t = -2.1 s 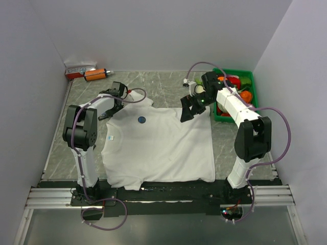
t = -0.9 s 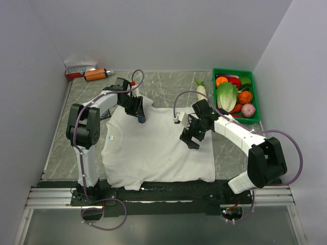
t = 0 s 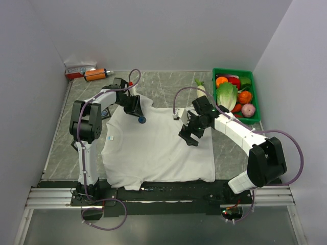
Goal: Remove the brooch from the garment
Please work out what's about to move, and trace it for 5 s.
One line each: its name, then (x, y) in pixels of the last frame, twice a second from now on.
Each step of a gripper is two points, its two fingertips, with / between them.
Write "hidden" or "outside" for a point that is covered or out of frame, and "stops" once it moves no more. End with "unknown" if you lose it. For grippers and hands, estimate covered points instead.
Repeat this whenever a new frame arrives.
round blue brooch: (142, 120) (142, 120) (144, 120) (143, 120) (143, 121) (147, 128) hidden hidden hidden hidden hidden
robot's left gripper: (140, 116)/(143, 116) (139, 116)/(142, 116) (142, 117)/(143, 117) (142, 118)/(142, 118) (142, 118)/(142, 118) (146, 127)/(146, 127) (146, 124)/(146, 124) (146, 123)/(146, 123) (144, 120)/(145, 116) (139, 115)/(141, 115) (154, 126)/(155, 126)
robot's right gripper: (188, 144)/(193, 130) (187, 143)/(192, 129) (185, 142)/(190, 128) (185, 143)/(189, 129) (180, 136)/(186, 122) (153, 131)/(155, 114) (149, 135)/(147, 122) (149, 127)/(148, 125) (150, 118)/(150, 118) (158, 130)/(158, 130) (166, 126)/(166, 126)

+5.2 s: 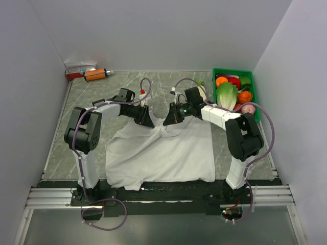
round blue brooch: hidden hidden hidden (159, 128) (159, 127) (157, 123) (154, 119) (149, 116) (146, 116) (146, 123) (147, 130)
robot's left gripper: (153, 126)/(154, 127) (155, 125)/(156, 126) (157, 126)/(157, 127) (157, 126)/(158, 127) (158, 126)/(158, 126) (156, 120)/(156, 120) (152, 117)/(152, 117) (147, 115)/(147, 115) (144, 116)/(144, 116) (145, 116)/(145, 116) (147, 130)/(147, 130)
robot's right gripper: (164, 124)/(164, 124) (159, 126)/(160, 126) (159, 126)/(159, 126) (159, 126)/(159, 126) (159, 125)/(162, 124) (170, 105)/(183, 95) (163, 123)/(168, 110) (157, 128)/(158, 124) (159, 123)/(159, 123) (161, 124)/(164, 118) (157, 126)/(161, 119)

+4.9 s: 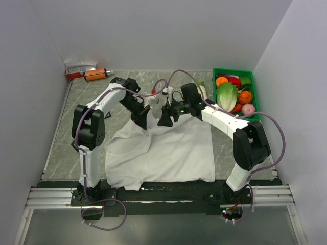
round blue brooch: (148, 129) (147, 136) (148, 137) (148, 137) (148, 137) (148, 137) (148, 137) (147, 136) (146, 135) (146, 135) (149, 134)
robot's left gripper: (147, 129)/(147, 129) (147, 135)/(147, 135) (149, 135)/(149, 135) (149, 135)/(149, 135) (148, 134)/(148, 134) (148, 134)/(148, 134) (148, 134)/(148, 134) (148, 133)/(148, 133) stops
robot's right gripper: (158, 124)/(161, 117) (153, 134)/(157, 129) (148, 140)/(151, 136) (148, 137)/(149, 136) (148, 135)/(150, 134) (148, 134)/(150, 133) (148, 134)/(150, 133) (148, 134)/(149, 133) (148, 132)/(149, 131) (148, 131)/(150, 129) (155, 131)/(157, 124)

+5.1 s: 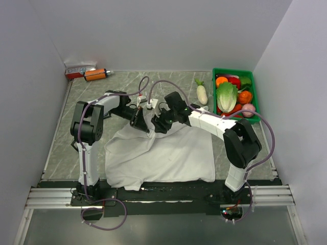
round blue brooch: (149, 134) (148, 134) (148, 134) (149, 130) (146, 122) (139, 116) (131, 115) (129, 114) (133, 114) (143, 116) (143, 119)
robot's left gripper: (149, 131)/(149, 131) (149, 131)/(149, 131) (149, 130)/(149, 130) (149, 128)/(149, 128) (146, 120)/(146, 120) (138, 112)/(138, 112) (133, 113)/(133, 113) (130, 112)/(130, 112) (133, 116)/(133, 116) (141, 114)/(141, 114) (141, 118)/(141, 118)
robot's right gripper: (155, 131)/(158, 124) (152, 138)/(154, 129) (152, 135)/(154, 130) (151, 137)/(151, 137) (160, 133)/(162, 130) (164, 99)/(174, 91) (171, 106)/(182, 96) (170, 113)/(180, 102) (166, 121)/(173, 110) (153, 117)/(155, 108) (147, 117)/(147, 112)

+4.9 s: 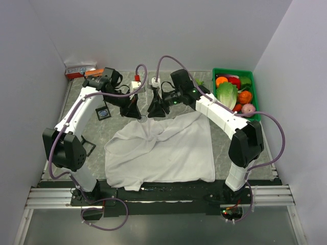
round blue brooch: (143, 119) (143, 120) (143, 120) (143, 120) (143, 119) (143, 119) (143, 118) (143, 118) (145, 118) (141, 120) (105, 136)
robot's left gripper: (141, 118)/(141, 118) (142, 119)/(142, 119) (142, 119)/(142, 119) (142, 118)/(142, 118) (143, 117)/(143, 117) (143, 117)/(143, 117) (142, 117)/(142, 117) (142, 116)/(142, 116) (143, 116)/(143, 116) (140, 118)/(140, 118) (108, 133)/(108, 133)
robot's right gripper: (147, 117)/(147, 111) (147, 119)/(147, 114) (145, 121)/(145, 114) (143, 121)/(143, 114) (143, 120)/(143, 115) (143, 119)/(143, 116) (142, 118)/(142, 117) (142, 117)/(143, 116) (140, 113)/(142, 110) (161, 112)/(169, 105) (169, 120)/(180, 112)

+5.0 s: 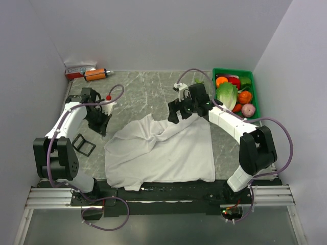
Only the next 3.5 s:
round blue brooch: (103, 137) (85, 138) (82, 140) (83, 141) (85, 144) (86, 145) stops
robot's left gripper: (105, 135)/(105, 135) (84, 137)/(84, 137) (83, 139)/(83, 139) (84, 142)/(84, 142) (84, 143)/(84, 143) (86, 145)/(88, 146) (96, 133)/(99, 134) (111, 80)/(122, 83)
robot's right gripper: (169, 119)/(180, 112) (167, 118)/(178, 111) (167, 119)/(178, 111) (166, 120)/(177, 113) (166, 120)/(177, 113) (166, 120)/(177, 113) (168, 122)/(178, 113) (178, 83)/(194, 75)

